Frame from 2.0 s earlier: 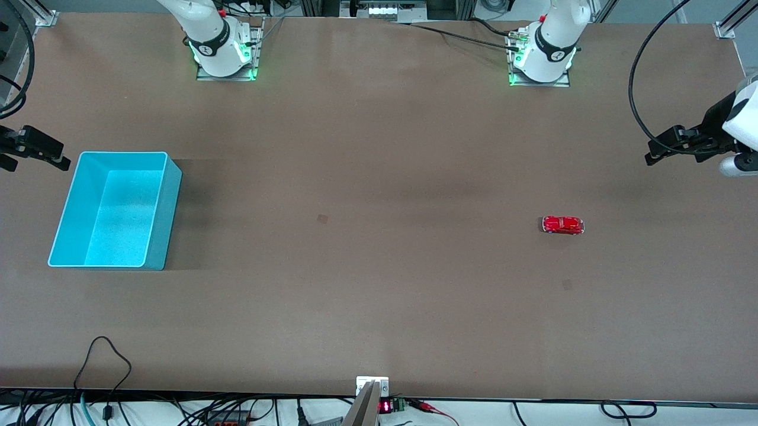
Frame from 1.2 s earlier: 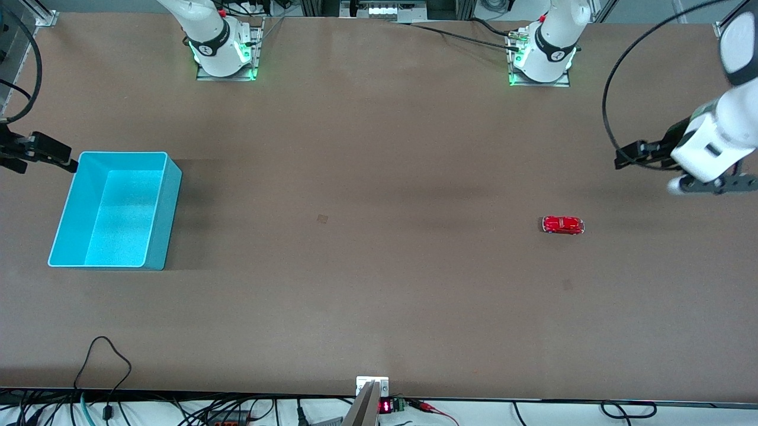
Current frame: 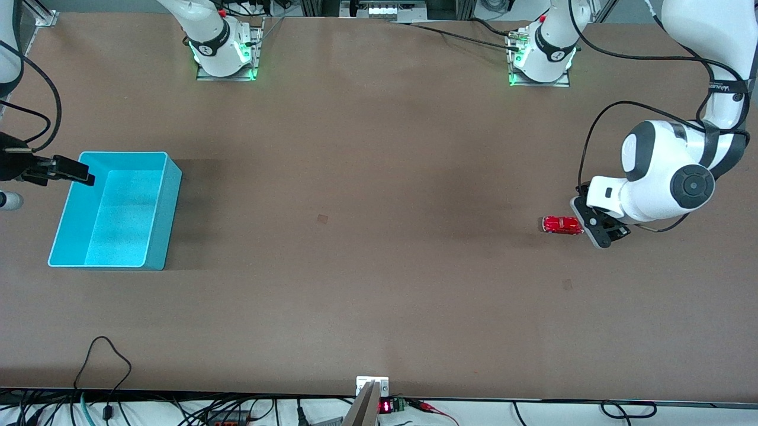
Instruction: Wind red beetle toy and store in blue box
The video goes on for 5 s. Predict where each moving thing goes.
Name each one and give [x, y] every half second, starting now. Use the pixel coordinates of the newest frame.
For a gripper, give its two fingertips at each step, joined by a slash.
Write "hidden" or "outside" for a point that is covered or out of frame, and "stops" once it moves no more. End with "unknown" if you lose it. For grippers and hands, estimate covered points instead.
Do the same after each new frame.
red beetle toy car: [563, 225] [563, 225] [563, 225] [563, 225] [563, 224] [563, 223] [563, 222] [568, 222] [585, 222] [605, 222] [595, 222]
robot's left gripper: [577, 200]/[596, 229] [572, 205]/[580, 236] [570, 205]/[574, 235] [568, 207]/[572, 237] [565, 208]/[569, 234] [565, 215]/[567, 230] [565, 216]/[567, 229] [568, 216]/[570, 229] [590, 217]/[591, 231] [625, 217]/[627, 231] [627, 204]/[626, 235]
robot's right gripper: [50, 182]/[92, 181] [62, 181]/[102, 180] [75, 181]/[113, 181] [78, 181]/[117, 181] [84, 190]/[123, 190] [91, 196]/[130, 195] stops

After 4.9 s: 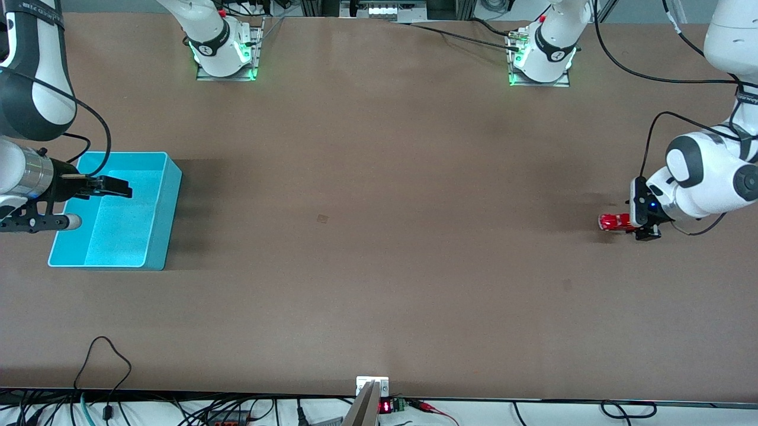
red beetle toy car: [619, 222] [511, 222] [354, 219] [223, 215] [206, 213] stops
robot's left gripper: [628, 205]/[629, 232] [625, 203]/[620, 237] [601, 203]/[613, 238] [612, 232]/[651, 244] [658, 220]/[699, 218] [658, 196]/[701, 193] [656, 178]/[699, 176] [648, 170]/[691, 169] [648, 161]/[693, 160] [647, 155]/[692, 154] [647, 155]/[692, 154]
robot's right gripper: [91, 195]/[129, 193] [92, 195]/[130, 194] [97, 196]/[135, 194] [97, 196]/[135, 194] [96, 196]/[135, 194] [96, 196]/[135, 194] [97, 196]/[135, 193] [135, 199]/[170, 192] [177, 213]/[200, 189] [194, 228]/[203, 198] [206, 228]/[212, 199]

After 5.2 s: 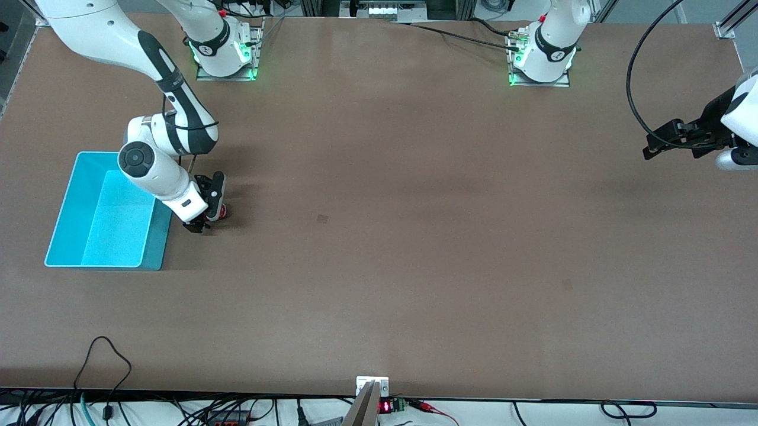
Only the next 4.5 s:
red beetle toy car: [206, 213] [204, 219] [197, 225] [152, 218] [120, 202] [130, 196] stops
robot's right gripper: [207, 226]/[213, 198] [209, 220]/[212, 206] [199, 235]/[208, 220] [135, 229]/[154, 220] [111, 205]/[129, 205] [123, 200]/[139, 203] [123, 199]/[143, 203] [84, 202]/[117, 207] [45, 187]/[87, 188] [21, 148]/[69, 147]

